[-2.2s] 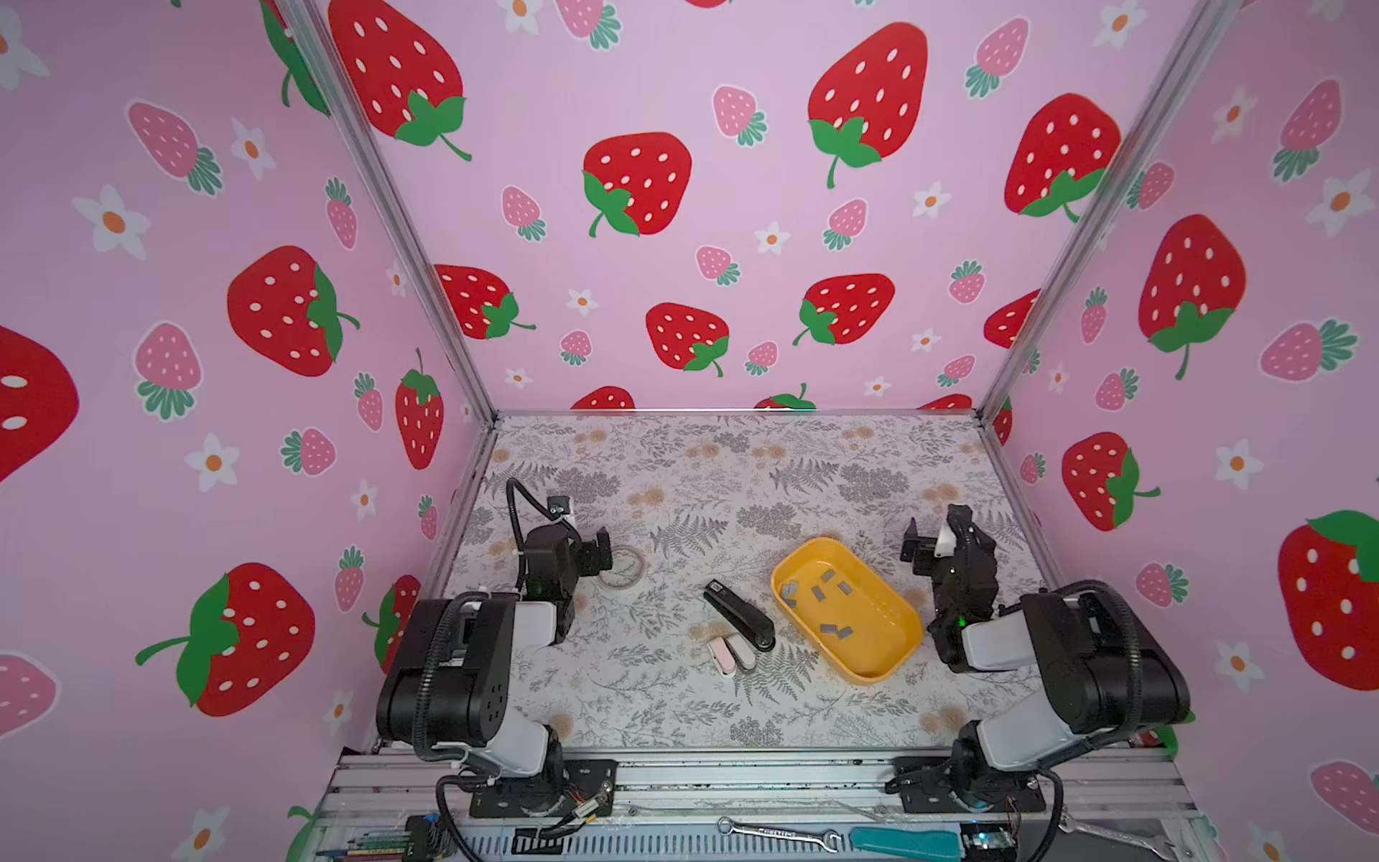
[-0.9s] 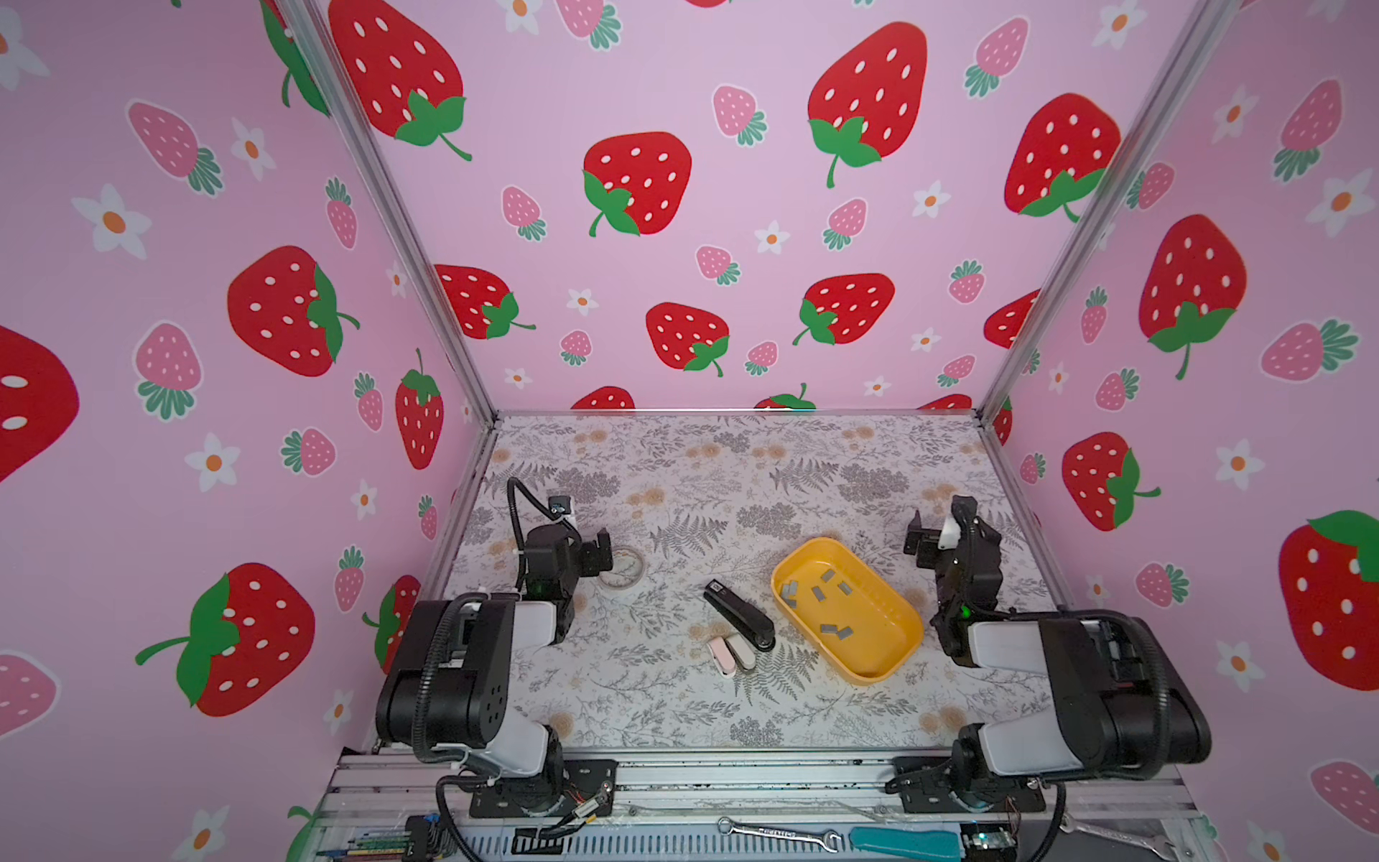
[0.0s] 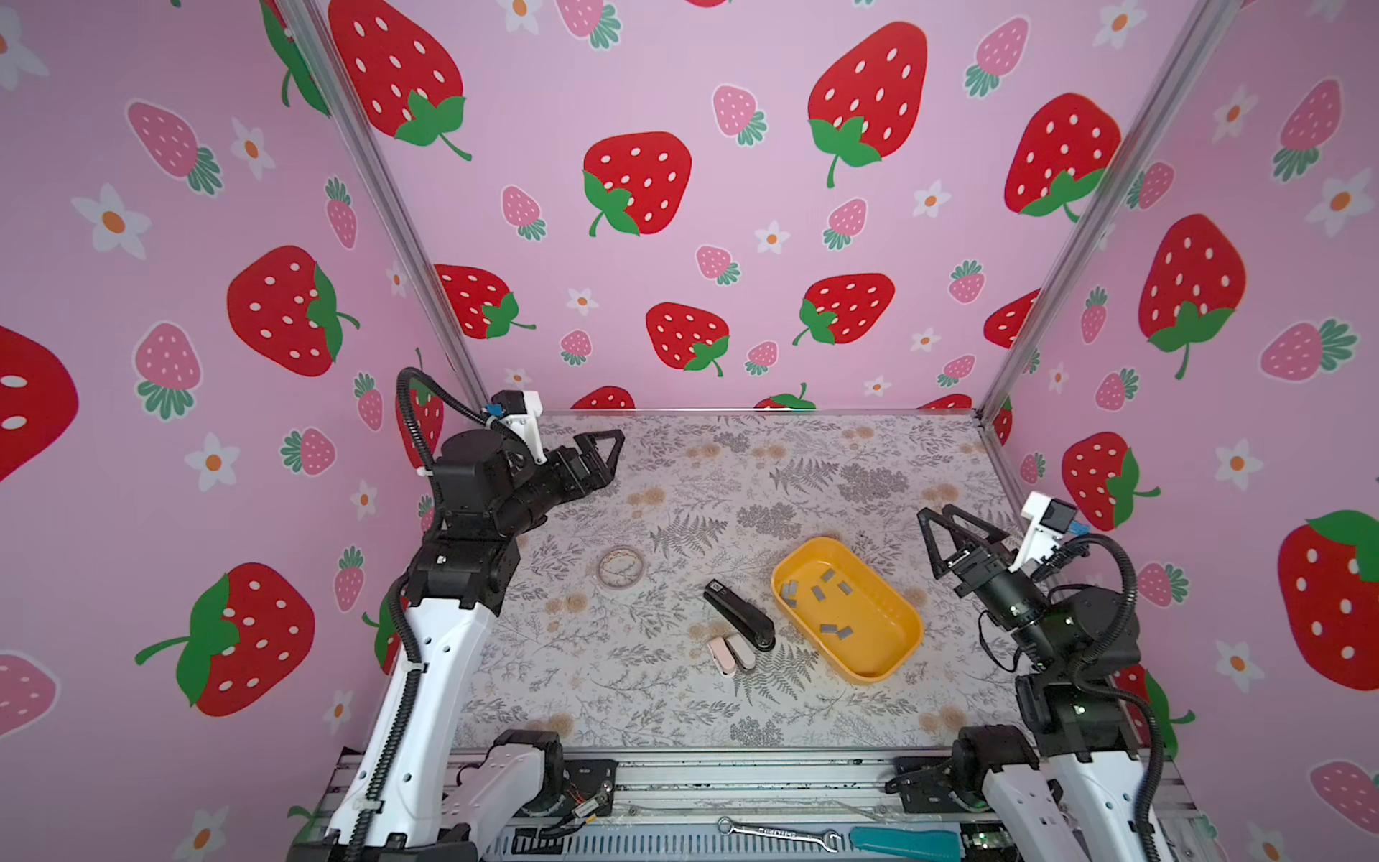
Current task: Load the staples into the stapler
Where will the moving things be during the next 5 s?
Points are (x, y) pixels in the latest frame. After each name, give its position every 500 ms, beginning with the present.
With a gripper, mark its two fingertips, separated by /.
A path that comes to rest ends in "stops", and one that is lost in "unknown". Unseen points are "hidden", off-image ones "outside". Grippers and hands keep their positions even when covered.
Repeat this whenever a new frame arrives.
black stapler: (739, 614) (739, 614) (739, 614) (739, 614) (739, 614) (739, 614) (739, 614) (737, 616) (728, 595) (713, 548) (713, 552)
left gripper: (612, 433)/(625, 435) (603, 439)/(616, 439) (647, 494)/(659, 502) (717, 581)/(718, 609) (745, 607)/(728, 640) (752, 607)/(733, 632) (753, 612)/(736, 631) (750, 614)/(737, 629) (741, 589)/(732, 606) (727, 539)/(722, 559) (728, 543)/(724, 562)
right gripper: (920, 513)/(946, 506) (894, 485)/(908, 484) (865, 496)/(880, 496) (866, 493)/(881, 493) (865, 495)/(880, 495) (864, 497)/(879, 497) (863, 499)/(878, 498) (863, 500)/(878, 498) (871, 500)/(885, 497) (879, 505)/(892, 501) (855, 528)/(870, 528)

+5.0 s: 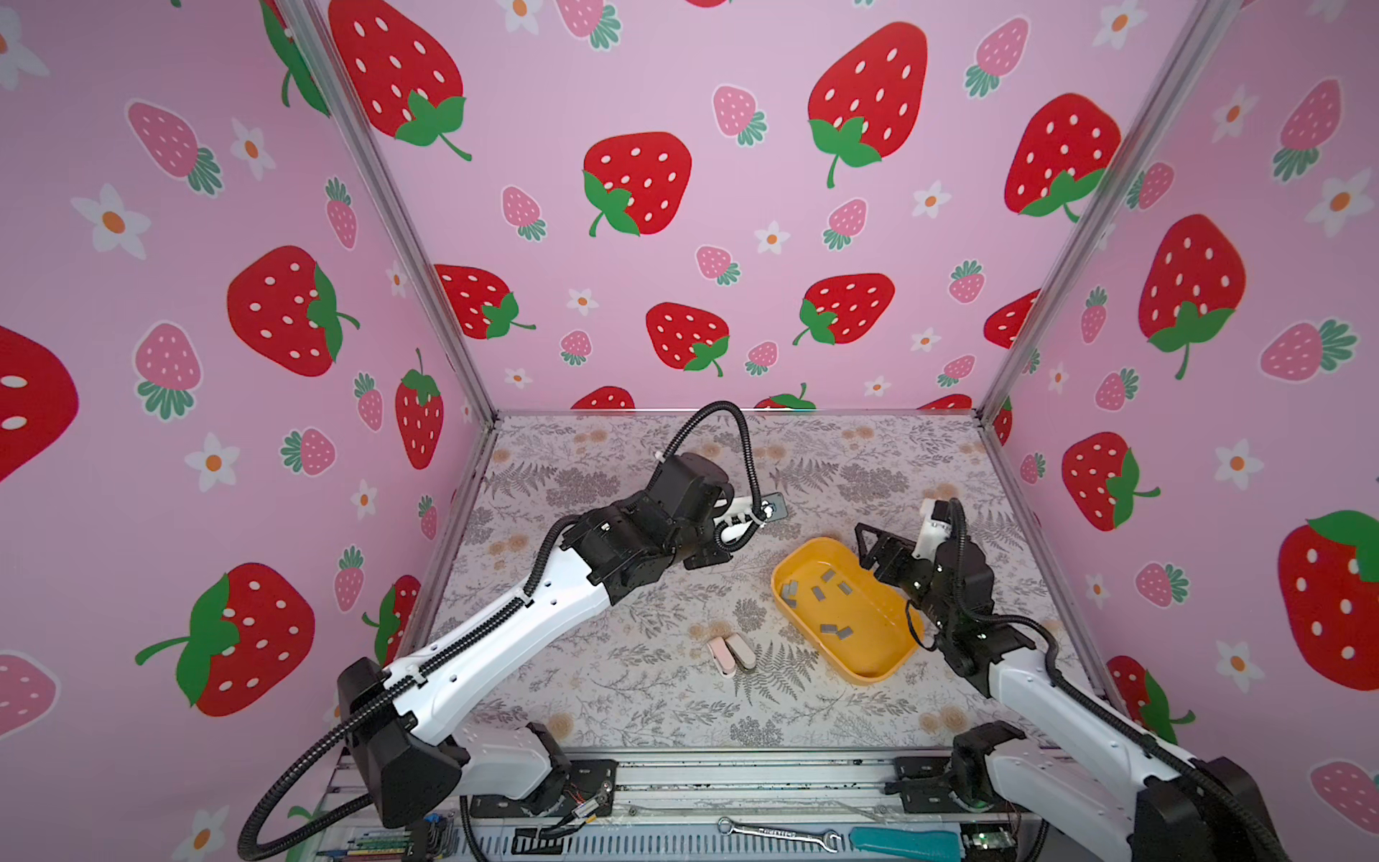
black stapler: (713, 552) (714, 558) (715, 566) (718, 572) stops
left gripper: (728, 543)/(724, 562) (728, 549)/(724, 569) (727, 556)/(724, 577) (725, 562)/(723, 583) (722, 566)/(721, 588) (720, 572)/(718, 596) (720, 573)/(717, 596) (720, 573)/(717, 595) (718, 575)/(716, 598) (710, 582)/(709, 604) (697, 584)/(697, 606)
right gripper: (855, 528)/(870, 528) (829, 538)/(845, 533) (796, 545)/(812, 534) (772, 551)/(789, 537) (765, 554)/(780, 541) stops

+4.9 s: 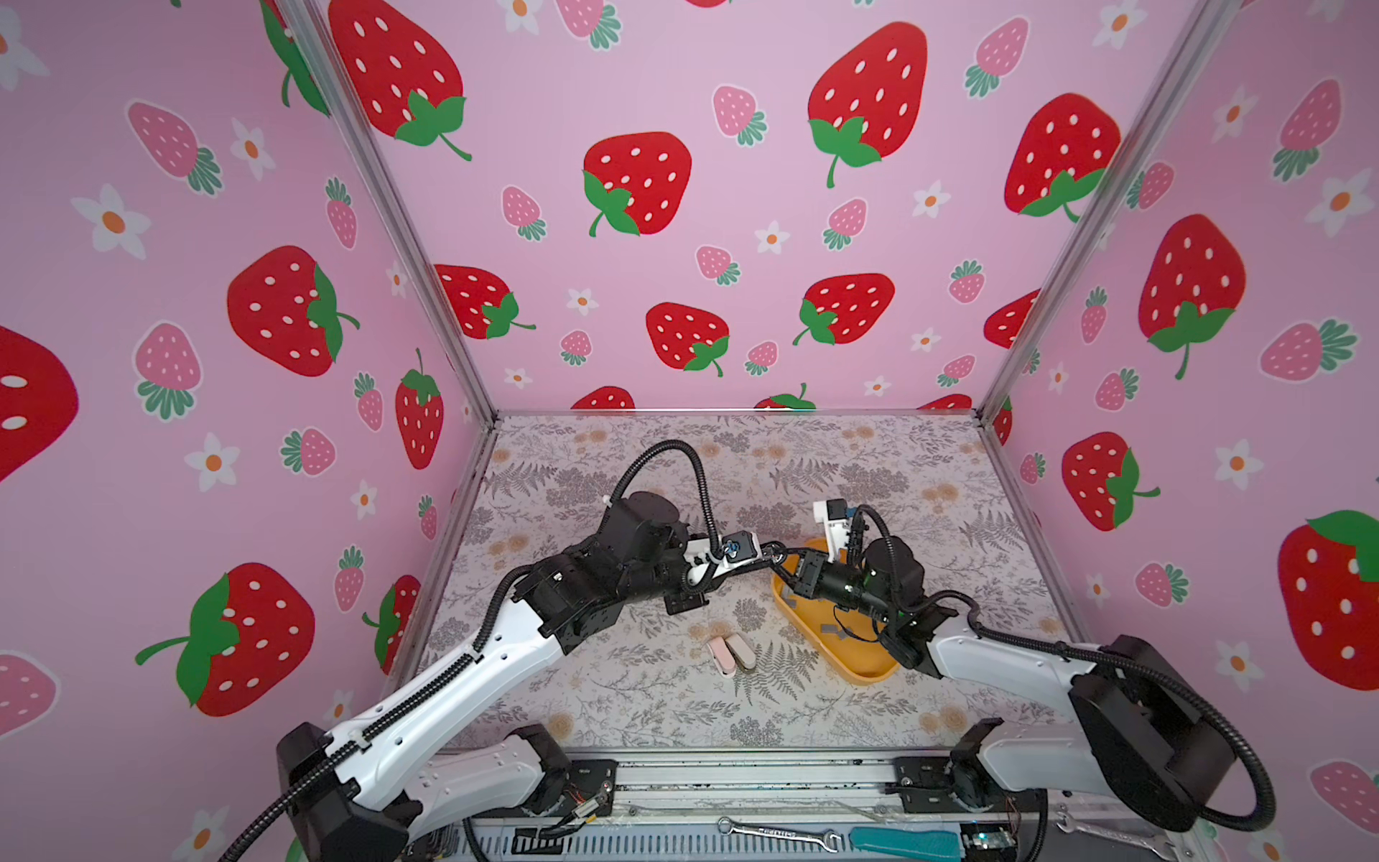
black stapler: (720, 582) (731, 578) (728, 587) (712, 607) (703, 617) (702, 618) (700, 616) (696, 614) (695, 609) (703, 601) (713, 589)
left gripper: (694, 584)/(694, 606) (712, 574)/(712, 597) (710, 580)/(709, 603) (695, 597)/(691, 619) (686, 607)/(682, 628) (680, 609)/(676, 630) (671, 609)/(667, 631) (662, 605)/(658, 627) (656, 597)/(651, 618) (680, 566)/(671, 586) (677, 538)/(664, 562)
right gripper: (767, 565)/(773, 550) (781, 549)/(794, 536) (781, 561)/(793, 540) (769, 594)/(772, 561) (744, 616)/(744, 585) (723, 619)/(723, 598) (713, 616)/(715, 599) (711, 614)/(713, 601) (713, 614)/(715, 601) (726, 614)/(728, 599) (749, 609)/(755, 596)

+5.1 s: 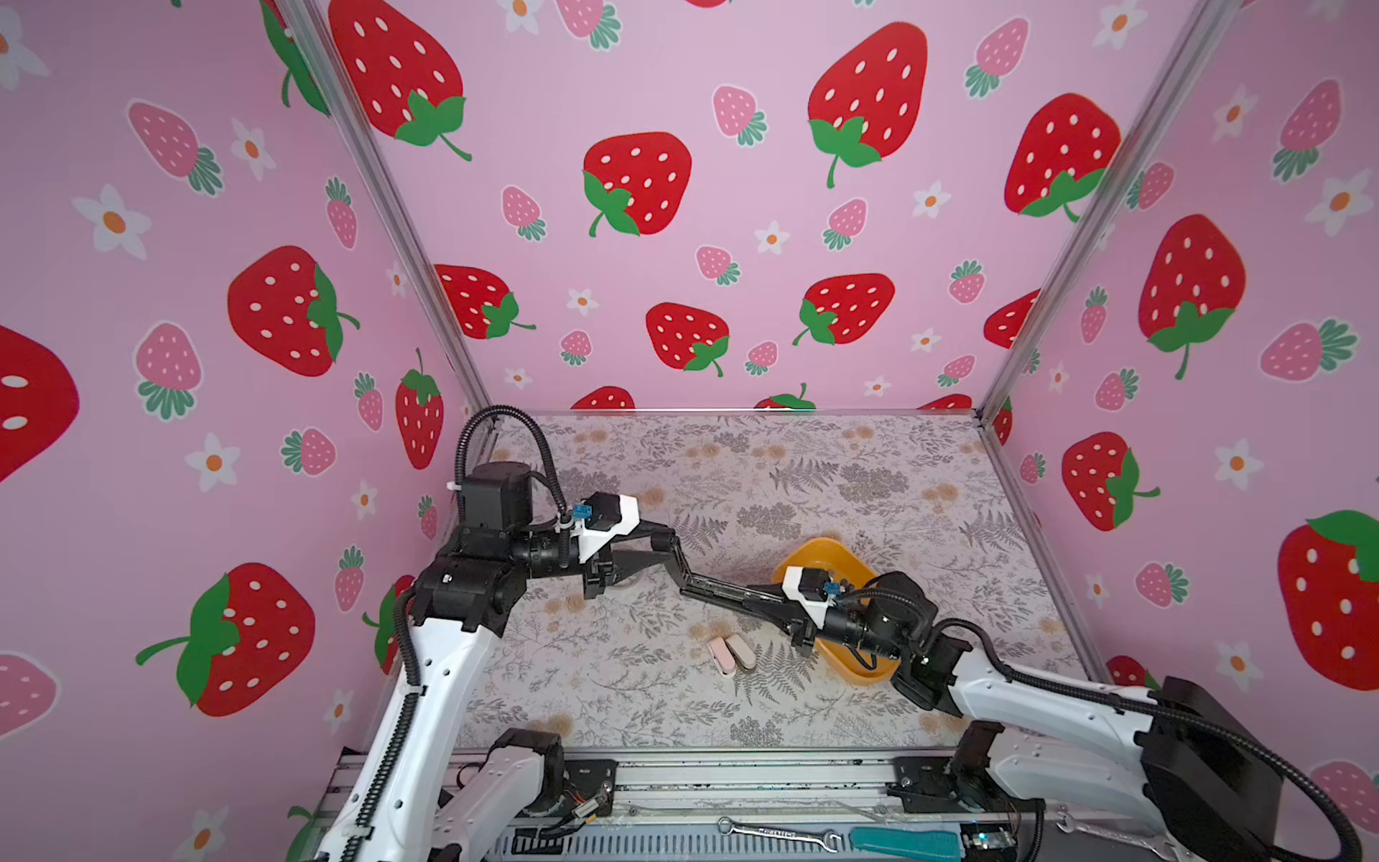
black stapler: (715, 586) (730, 574) (738, 565) (738, 556) (741, 556) (751, 574) (742, 581) (741, 587) (745, 592) stops
left gripper: (674, 532)/(662, 558) (639, 501)/(648, 510) (612, 483)/(630, 482) (605, 509)/(618, 512) (603, 568)/(617, 570) (596, 585)/(614, 582) (595, 581)/(612, 577) (597, 581)/(614, 576) (600, 584)/(618, 577) stops
right gripper: (754, 608)/(761, 595) (787, 612)/(795, 598) (794, 607)/(803, 594) (781, 593)/(791, 580) (774, 587)/(785, 575) (778, 604)/(789, 594) (762, 611)/(775, 602) (757, 618)/(770, 610) (758, 626)/(771, 617) (758, 631)/(773, 622) (757, 617)/(784, 606)

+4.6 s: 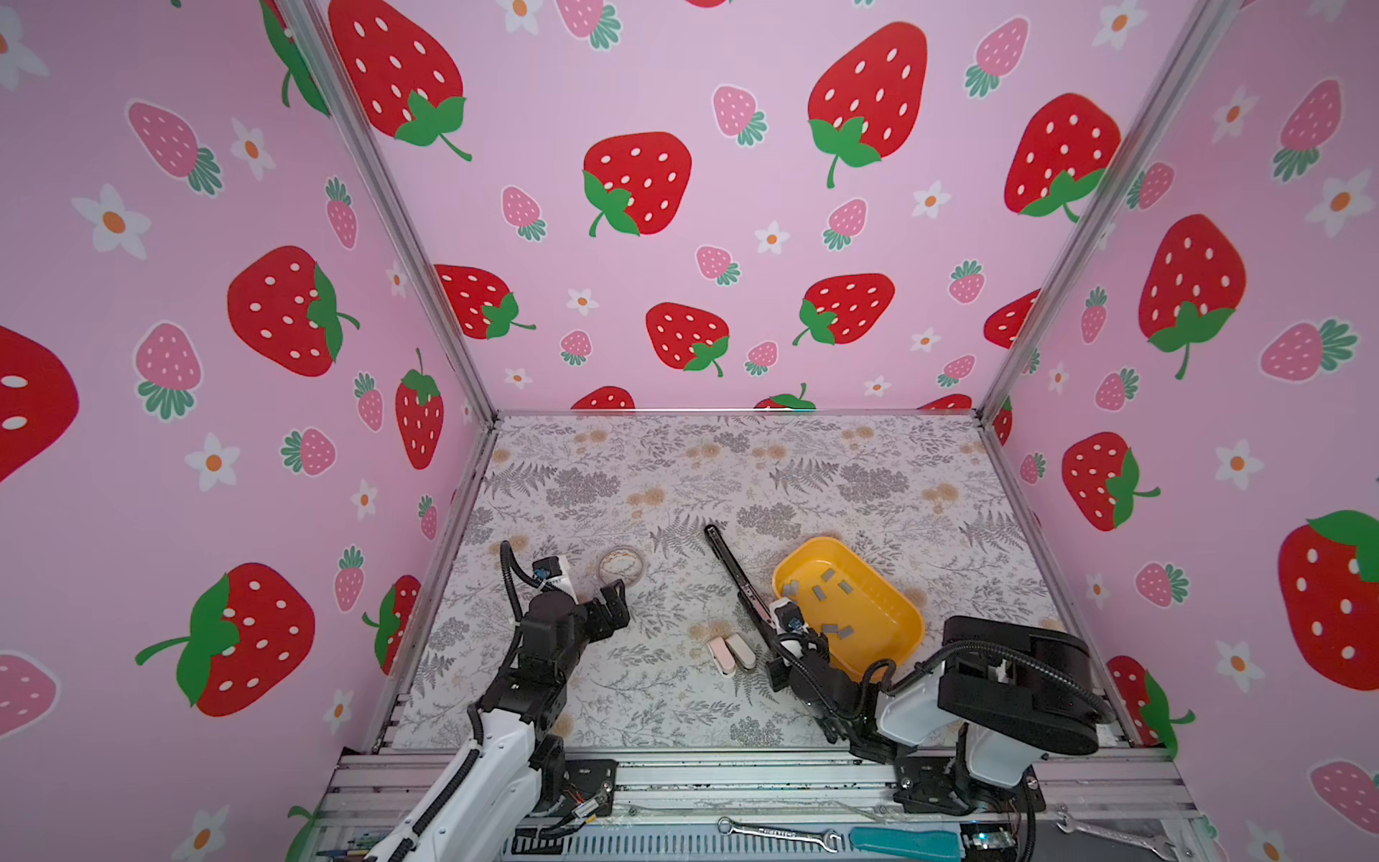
left gripper: (606, 586)/(623, 580) (607, 588)/(624, 581) (627, 543)/(646, 535) (667, 539)/(685, 548) (706, 584)/(710, 608) (735, 630)/(722, 654) (749, 644)/(729, 666) stops
right gripper: (758, 631)/(773, 623) (757, 613)/(786, 601) (791, 572)/(820, 564) (841, 564)/(872, 562) (855, 563)/(888, 559) stops

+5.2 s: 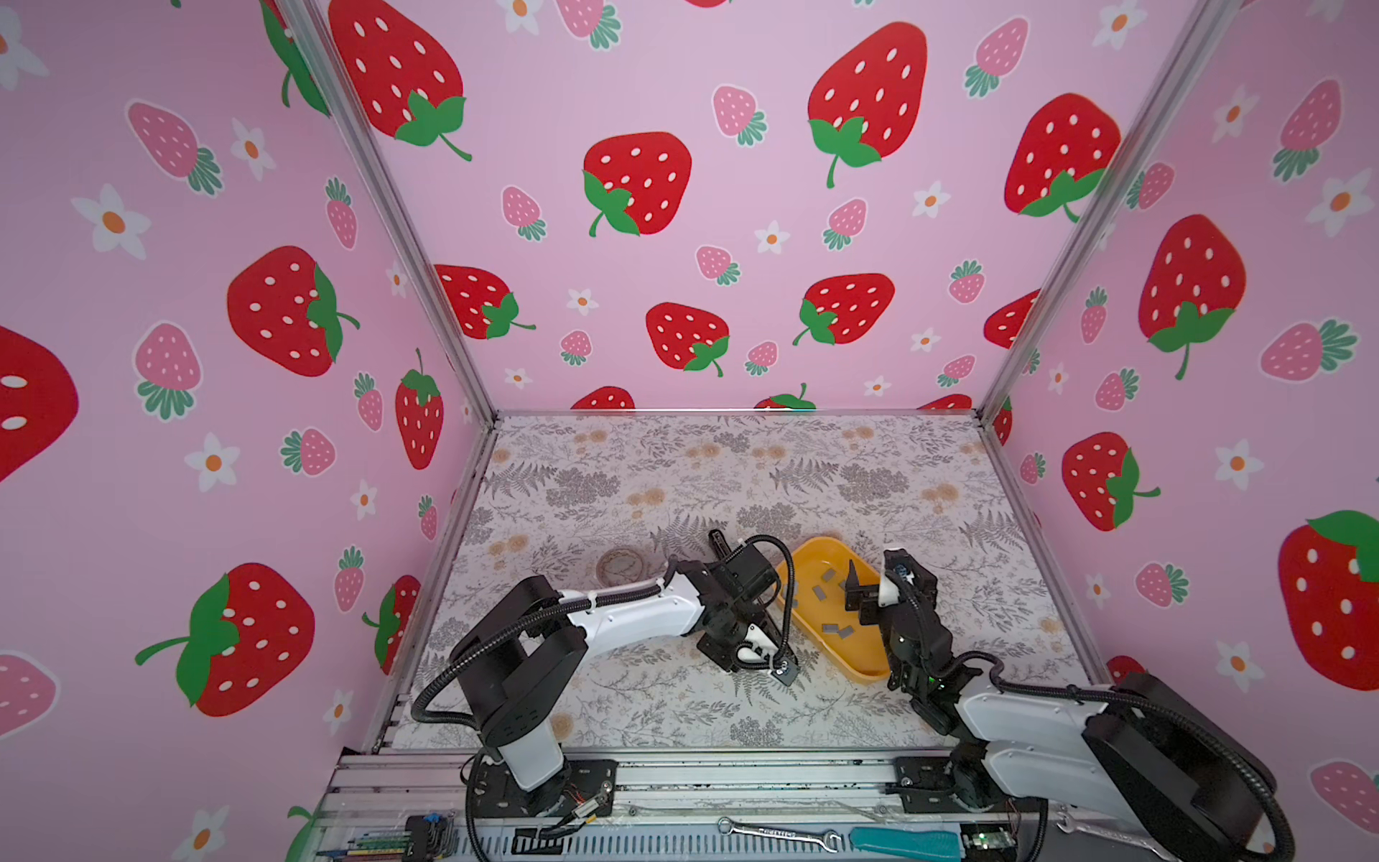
left gripper: (752, 651)/(730, 668) (752, 651)/(734, 667) (752, 647)/(735, 662) (752, 629)/(738, 644) (745, 619)/(734, 634) (744, 622)/(733, 637) (737, 629)/(726, 644) (730, 634)/(720, 651) stops
right gripper: (851, 560)/(883, 554) (850, 559)/(882, 552) (849, 558)/(881, 552) (852, 555)/(886, 548) (839, 559)/(874, 545) (797, 598)/(815, 563) (786, 580)/(812, 562) (767, 586)/(789, 567) stops

